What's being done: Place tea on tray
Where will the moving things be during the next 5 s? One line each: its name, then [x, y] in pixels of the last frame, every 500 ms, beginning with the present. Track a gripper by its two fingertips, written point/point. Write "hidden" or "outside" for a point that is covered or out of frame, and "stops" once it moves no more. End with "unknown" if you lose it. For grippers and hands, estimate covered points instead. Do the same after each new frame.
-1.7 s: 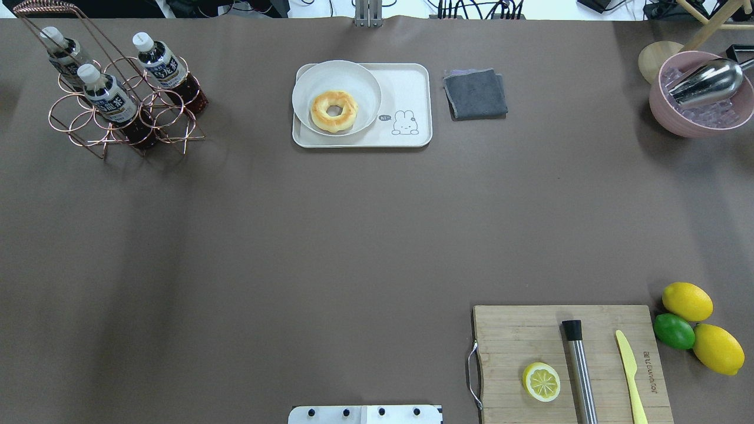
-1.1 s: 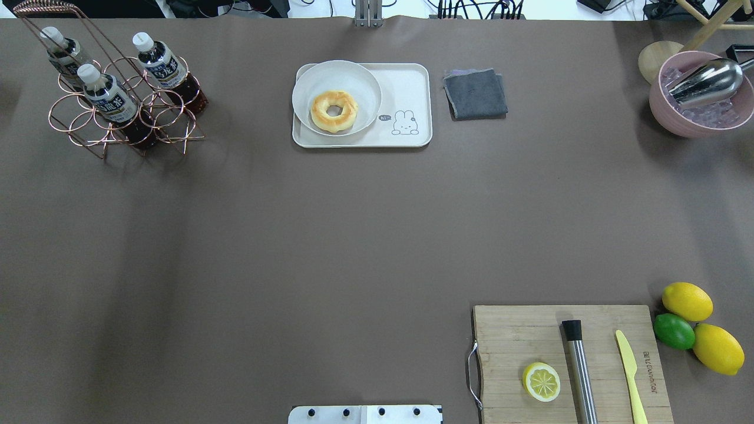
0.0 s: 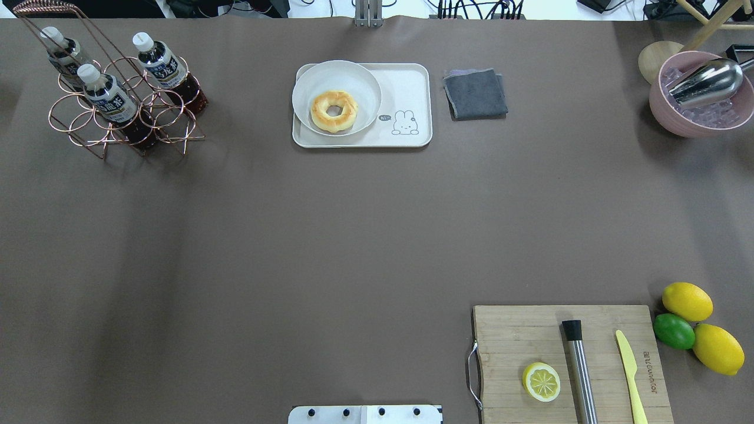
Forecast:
robot's left gripper: outside outside outside outside outside outside [4, 87]/[58, 93] [40, 77]/[92, 82] [58, 74]/[103, 79] [72, 67]/[116, 72] [76, 69]/[117, 74]

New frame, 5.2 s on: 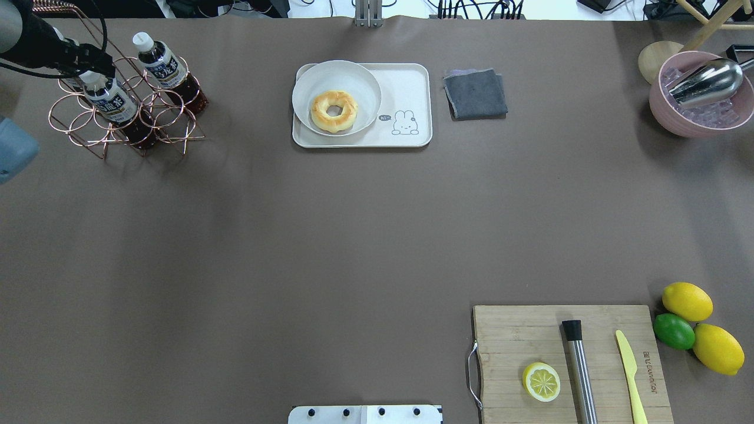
dark tea bottle with white cap: [119, 110] [119, 110] [119, 109] [117, 106] [79, 68] [46, 50] [97, 77] [207, 125] [300, 169] [335, 194] hidden
robot's left gripper: [78, 69]/[116, 73] [71, 73]/[109, 77] [79, 76]/[103, 78] [82, 68]/[98, 70] [22, 8]/[41, 11] outside [72, 38]/[93, 37] [201, 90]/[223, 89] [298, 152]/[319, 151] [338, 191]/[357, 191] [340, 204]/[359, 204]

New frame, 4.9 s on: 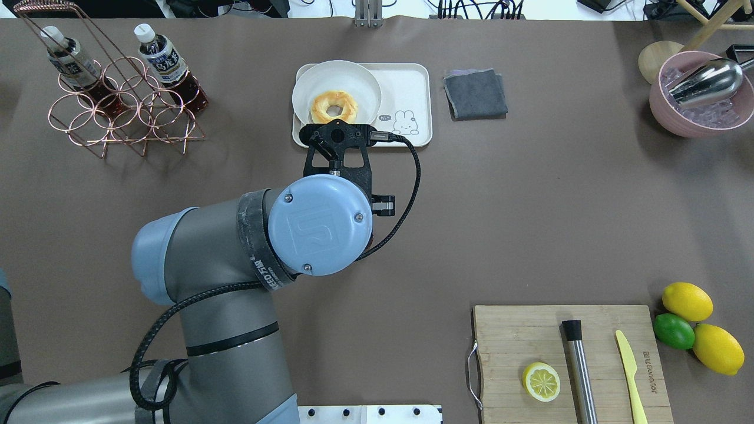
robot's left gripper: [341, 203]/[360, 203] [335, 208]/[365, 209] [314, 200]/[370, 206] [226, 154]/[281, 171] [120, 141]/[178, 155] outside/[48, 157] outside outside outside outside outside
robot's right gripper: outside outside outside outside [731, 114]/outside [563, 124]/[613, 121] [425, 171]/[479, 166] [370, 202]/[428, 195] [319, 219]/[377, 211] [301, 210]/[357, 203] [312, 203]/[367, 196]

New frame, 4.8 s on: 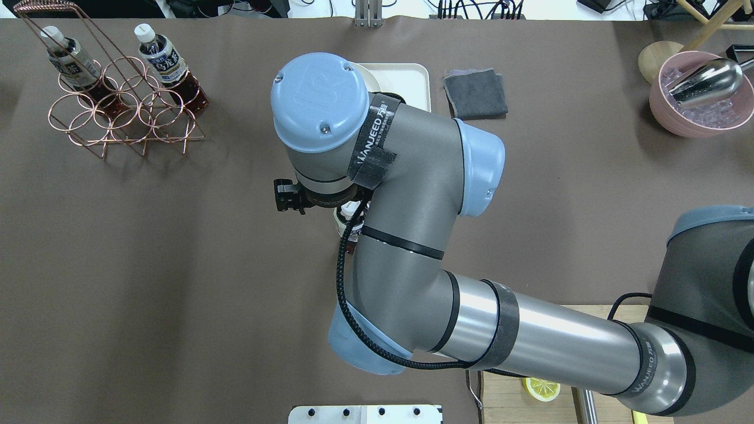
dark tea bottle with white cap: [355, 226] [355, 226] [355, 226] [347, 224] [355, 180] [374, 117] [392, 78] [403, 64] [407, 67] [410, 71] [412, 74]
robot's right gripper: [307, 204]/[362, 197] [316, 205]/[370, 198] [328, 208]/[358, 206] [330, 207]/[351, 206] [339, 158]/[361, 158] [356, 69]/[377, 70] [383, 32]/[402, 32] [393, 27]/[411, 27] [398, 31]/[415, 30] [400, 42]/[419, 42] [389, 32]/[432, 32]

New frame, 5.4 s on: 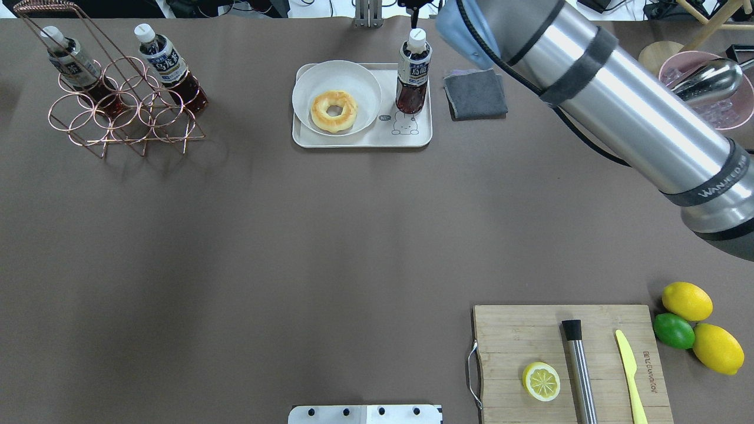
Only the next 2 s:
robot's right gripper: [418, 30]/[473, 32] [585, 106]/[637, 95] [747, 148]/outside outside outside

